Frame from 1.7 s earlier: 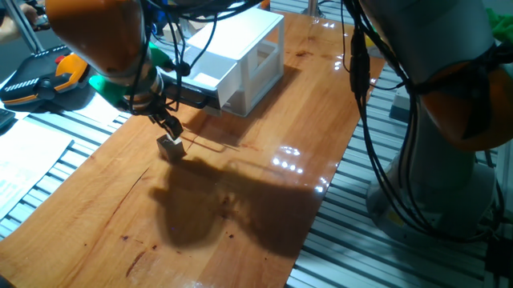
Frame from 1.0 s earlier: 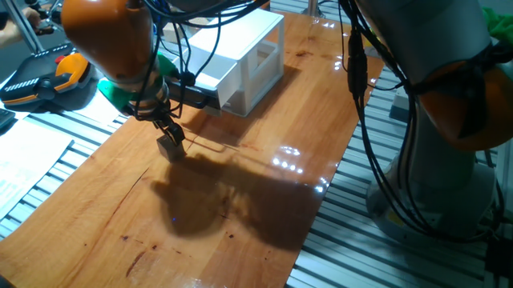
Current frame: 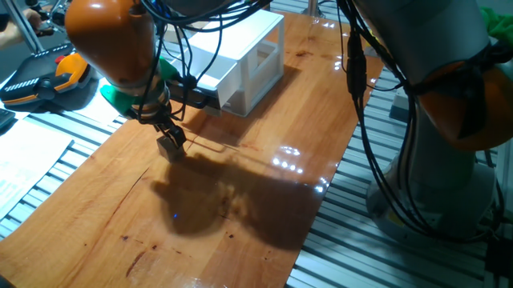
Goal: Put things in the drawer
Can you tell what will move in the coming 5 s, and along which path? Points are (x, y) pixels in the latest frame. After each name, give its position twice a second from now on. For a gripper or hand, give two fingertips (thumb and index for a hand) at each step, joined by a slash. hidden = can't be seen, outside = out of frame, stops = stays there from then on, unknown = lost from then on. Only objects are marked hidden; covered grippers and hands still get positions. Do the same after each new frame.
operator's hand: (39, 22)/(42, 14) (39, 22)/(42, 14) (34, 16)/(36, 9) (20, 15)/(22, 8) (15, 18)/(17, 11) (14, 18)/(18, 11) (14, 18)/(18, 11) (16, 19)/(19, 12) (17, 19)/(21, 12) (20, 19)/(24, 12) (21, 19)/(25, 11)
gripper: (159, 128)/(176, 143) (159, 130)/(176, 145) (159, 129)/(177, 144) (160, 129)/(177, 143) (159, 129)/(177, 142) (158, 131)/(175, 144) (159, 131)/(175, 144) (160, 132)/(176, 146) (161, 134)/(177, 148) (164, 138)/(177, 148) (165, 138)/(177, 146)

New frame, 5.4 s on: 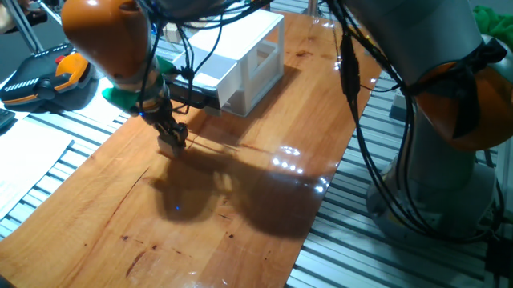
wooden block: (171, 143) (169, 132) (170, 127) (171, 127) (171, 126) (169, 125) (163, 120) (161, 106) (162, 89) (168, 70) (176, 58)
operator's hand: (20, 18)/(24, 10) (14, 12)/(19, 5) (14, 8)/(19, 2) (12, 8)/(17, 2) (17, 12)/(21, 5) (31, 19)/(33, 11) (27, 18)/(30, 10) (20, 14)/(24, 6) (15, 10)/(20, 3) (15, 7)/(20, 1) (16, 5)/(22, 1)
gripper: (164, 133)/(178, 141) (161, 124)/(175, 132) (162, 117)/(178, 124) (162, 118)/(179, 124) (163, 117)/(179, 123) (162, 117)/(179, 123) (158, 111)/(174, 117) (152, 99)/(169, 106) (154, 81)/(172, 87) (158, 65)/(176, 70) (166, 53)/(185, 57)

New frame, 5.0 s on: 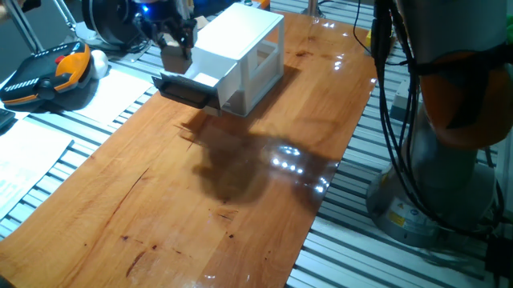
wooden block: (176, 58) (192, 55) (196, 63) (198, 68) (199, 72) (200, 76) (201, 77) (201, 77) (202, 79) stops
operator's hand: (16, 5)/(22, 1) (26, 7)/(30, 2) (29, 10)/(34, 3) (31, 12)/(37, 4) stops
gripper: (169, 51)/(187, 55) (183, 48)/(200, 53) (187, 56)/(204, 61) (189, 60)/(205, 65) (190, 65)/(207, 70) (193, 69)/(209, 74) (194, 70)/(210, 75) (193, 70)/(210, 76) (194, 70)/(210, 75) (193, 70)/(211, 76) (190, 66)/(214, 74)

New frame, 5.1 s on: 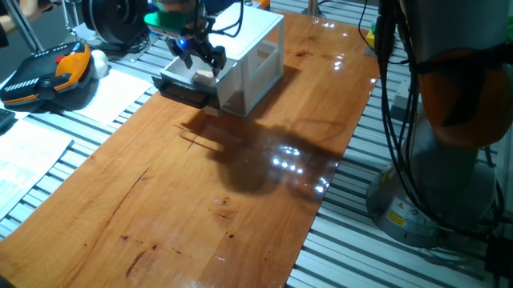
operator's hand: (34, 14)/(40, 6) (30, 11)/(35, 3) (23, 6)/(29, 2) (21, 8)/(27, 2) (19, 10)/(25, 2) (20, 11)/(26, 4) (23, 13)/(28, 5) stops
gripper: (190, 65)/(214, 72) (188, 55)/(208, 59) (190, 49)/(196, 50) (178, 53)/(178, 53) (169, 66)/(169, 66) (167, 71)/(167, 71) (171, 79)/(171, 79) (173, 84)/(173, 84) stops

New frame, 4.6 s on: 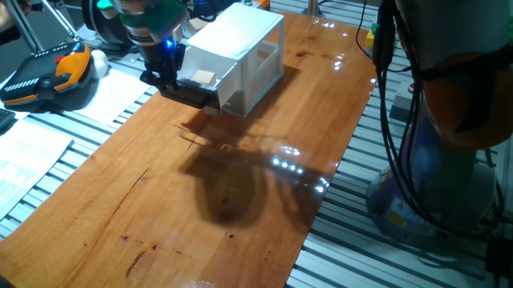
gripper: (172, 86)/(172, 86) (171, 85)/(171, 85) (171, 85)/(171, 85) (171, 86)/(171, 86) (171, 85)/(171, 85) (167, 91)/(167, 91) (163, 95)/(164, 93) (169, 96)/(173, 91) (168, 97)/(175, 89) (166, 87)/(168, 85) (166, 87)/(166, 87)

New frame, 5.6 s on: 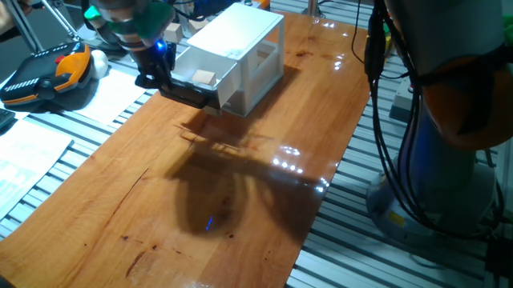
wooden block: (204, 81) (204, 81) (204, 81) (204, 81) (204, 81) (204, 81) (204, 81) (204, 80) (206, 77) (208, 74) (211, 71)
white drawer with black handle: (211, 72) (211, 72) (211, 72) (211, 72) (211, 72) (211, 72) (211, 72) (211, 71) (213, 68) (215, 66) (218, 62)
gripper: (167, 87)/(167, 87) (169, 86)/(169, 85) (166, 90)/(173, 82) (169, 93)/(175, 85) (170, 98)/(176, 90) (172, 101)/(178, 92) (174, 99)/(177, 95) (175, 96)/(176, 94) (177, 94)/(178, 92) (180, 90)/(181, 88) (182, 86)/(184, 84)

